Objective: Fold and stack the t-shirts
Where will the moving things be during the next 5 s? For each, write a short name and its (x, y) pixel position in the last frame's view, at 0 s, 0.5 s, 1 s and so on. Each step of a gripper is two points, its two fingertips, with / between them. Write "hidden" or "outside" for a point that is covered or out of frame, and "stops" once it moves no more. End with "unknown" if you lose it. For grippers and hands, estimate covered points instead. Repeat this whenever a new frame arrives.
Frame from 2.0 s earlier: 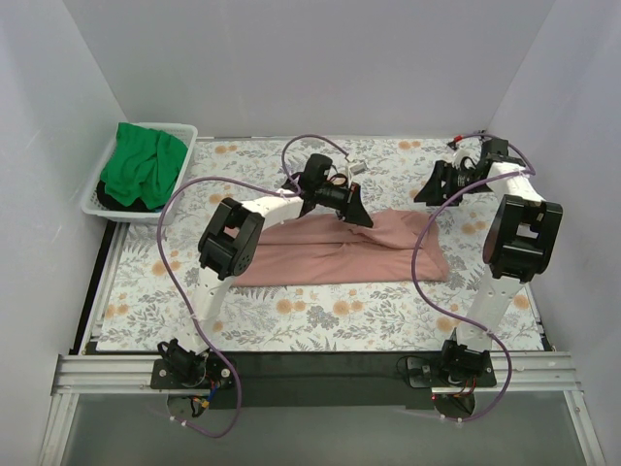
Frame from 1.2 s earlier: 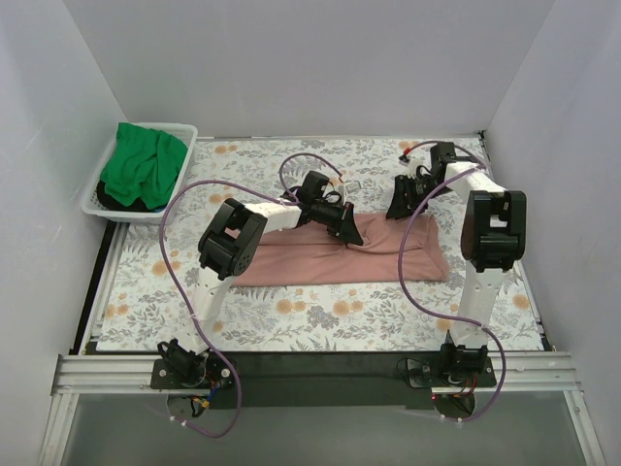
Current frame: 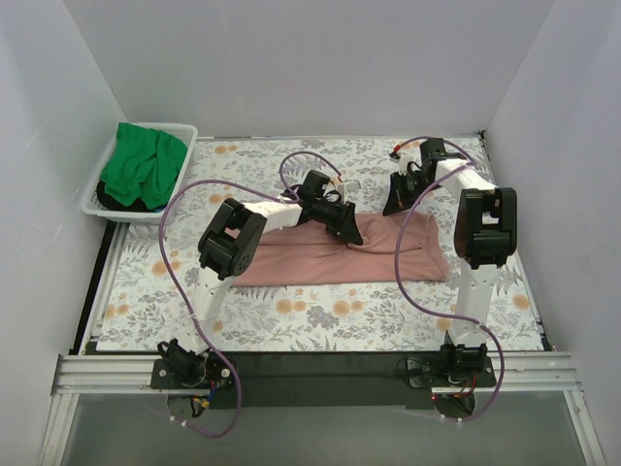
pink printed t-shirt: (326, 249) (326, 249) (326, 249) (326, 249) (326, 249) (326, 249) (326, 249) (324, 247) (319, 250) (311, 260) (309, 262)
robot's left gripper: (360, 242)/(363, 243) (359, 234)/(362, 235) (356, 228)/(356, 228) (355, 248)/(357, 248) (355, 254)/(356, 254) (352, 245)/(356, 247) (300, 208)/(306, 209) (277, 233)/(283, 234) (270, 256)/(274, 257) (290, 244)/(293, 246) (282, 258)/(286, 261)
robot's right gripper: (384, 213)/(384, 213) (387, 208)/(387, 208) (396, 210)/(396, 210) (399, 228)/(399, 228) (401, 233)/(401, 233) (398, 222)/(402, 222) (416, 219)/(420, 219) (415, 245)/(419, 245) (389, 185)/(394, 183) (398, 162)/(404, 159) (373, 214)/(373, 214)

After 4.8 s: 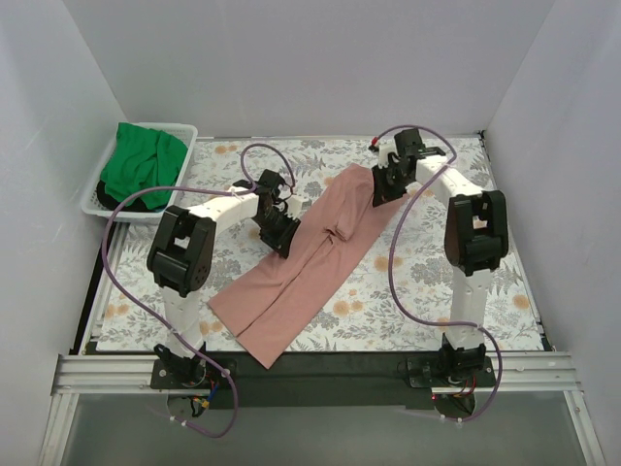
pink printed t-shirt: (309, 262) (308, 264) (307, 269) (307, 270) (307, 270) (306, 260) (304, 247) (304, 244) (311, 248) stops
robot's left gripper: (284, 254)/(288, 257) (281, 265)/(285, 267) (302, 287)/(305, 290) (305, 221)/(309, 222) (294, 229)/(297, 228) (284, 197)/(288, 196) (272, 209)/(277, 209) (284, 284)/(288, 286) (296, 303)/(299, 307) (288, 262)/(294, 298) (266, 324)/(260, 344)
robot's right gripper: (374, 204)/(375, 204) (364, 203)/(364, 203) (338, 183)/(338, 183) (343, 182)/(344, 181) (336, 219)/(336, 219) (328, 182)/(329, 182) (334, 183)/(336, 181) (330, 260)/(332, 259) (342, 264)/(343, 263) (355, 247)/(361, 219) (363, 330)/(354, 314)

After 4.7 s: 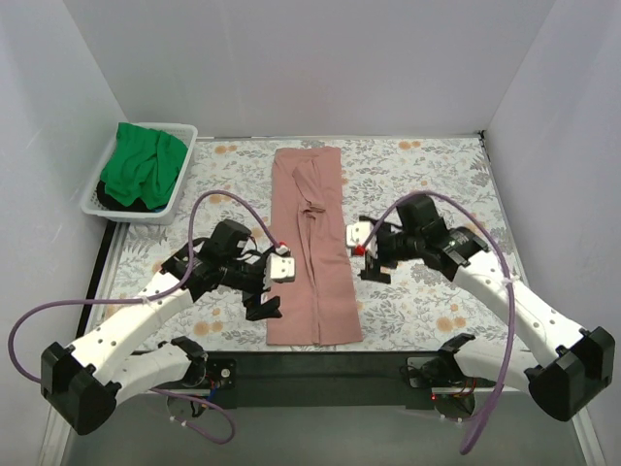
pink printed t-shirt: (312, 249) (312, 249) (312, 249) (312, 249) (312, 247) (310, 231) (310, 218) (310, 211) stops
robot's left gripper: (283, 283)/(282, 316) (264, 332)/(256, 351) (276, 340)/(269, 354) (278, 341)/(274, 349) (276, 339)/(275, 341) (280, 281)/(280, 283) (280, 227)/(281, 229) (277, 207)/(278, 209) (272, 198)/(277, 212) (281, 253)/(284, 267) (278, 264)/(280, 277)
robot's right gripper: (356, 275)/(356, 240) (362, 340)/(353, 326) (357, 339)/(352, 330) (355, 333)/(354, 332) (355, 331)/(354, 330) (348, 280)/(348, 280) (345, 232)/(344, 232) (340, 210)/(340, 210) (344, 217)/(340, 193) (342, 251)/(340, 242) (344, 267)/(342, 260)

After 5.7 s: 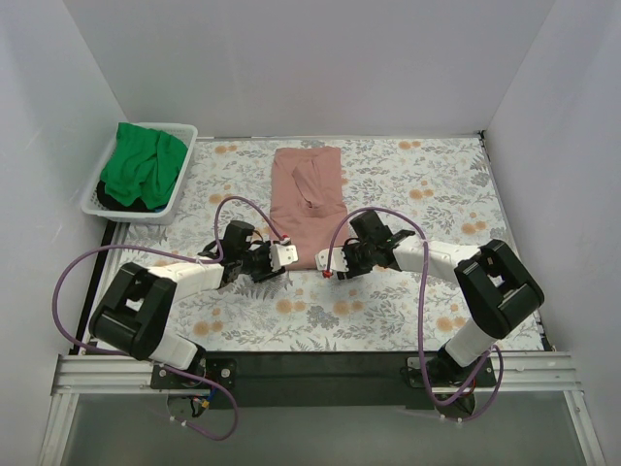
pink printed t-shirt: (310, 211) (310, 211) (305, 211) (303, 241) (300, 251) (302, 264) (305, 284) (306, 295) stops
robot's left gripper: (279, 262)/(281, 272) (280, 267)/(280, 268) (279, 258)/(279, 260) (269, 284)/(269, 287) (262, 227)/(263, 228) (267, 240)/(267, 241) (268, 279)/(270, 285) (294, 267)/(297, 278) (299, 272)/(303, 285) (303, 275)/(305, 283) (304, 276)/(304, 277)
robot's right gripper: (347, 269)/(344, 258) (345, 263)/(345, 263) (346, 250)/(346, 250) (352, 277)/(352, 277) (337, 233)/(337, 233) (336, 242)/(336, 242) (340, 281)/(339, 272) (310, 239)/(310, 238) (301, 251)/(301, 250) (304, 268)/(304, 268) (304, 270)/(304, 270)

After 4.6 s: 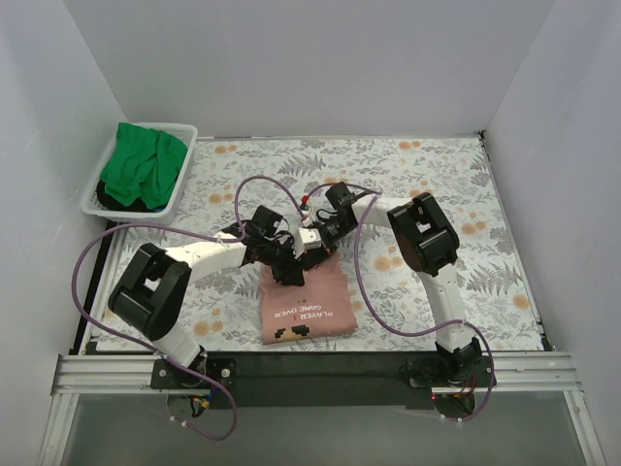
pink printed t-shirt: (306, 295) (307, 294) (306, 292) (306, 290) (304, 286) (301, 281) stops
robot's left gripper: (303, 278)/(305, 284) (307, 264)/(307, 266) (303, 252)/(303, 254) (304, 252)/(304, 254) (301, 246)/(301, 248) (300, 240)/(300, 242) (299, 222)/(303, 232) (266, 230)/(276, 238) (257, 240)/(267, 244) (261, 246)/(268, 248) (264, 246)/(266, 247)
robot's right gripper: (304, 268)/(304, 268) (305, 271)/(305, 271) (307, 267)/(307, 267) (300, 249)/(300, 249) (303, 268)/(303, 268) (304, 262)/(305, 261) (346, 193)/(353, 189) (341, 247)/(348, 244) (337, 255)/(344, 252) (338, 252)/(339, 252) (338, 252)/(338, 252)

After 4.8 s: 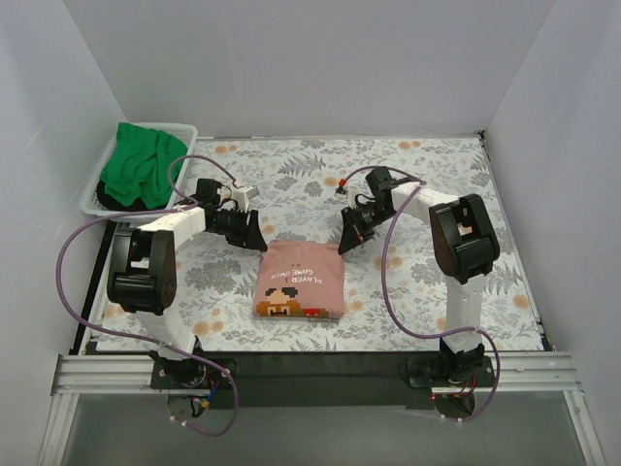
pink printed t-shirt: (301, 281) (299, 275) (306, 257) (310, 246) stops
robot's left gripper: (260, 246)/(267, 248) (266, 235)/(267, 236) (268, 229)/(269, 229) (264, 204)/(282, 204) (295, 218)/(302, 204) (296, 222)/(305, 205) (305, 236)/(313, 222) (302, 253)/(312, 237) (302, 269)/(311, 254) (294, 272)/(303, 255) (261, 217)/(278, 210)
robot's right gripper: (338, 252)/(338, 252) (340, 252)/(340, 252) (348, 234)/(348, 234) (345, 208)/(361, 201) (321, 214)/(330, 225) (327, 210)/(335, 223) (312, 225)/(321, 234) (322, 238)/(332, 250) (309, 249)/(319, 256) (323, 261)/(334, 270) (345, 231)/(367, 227)

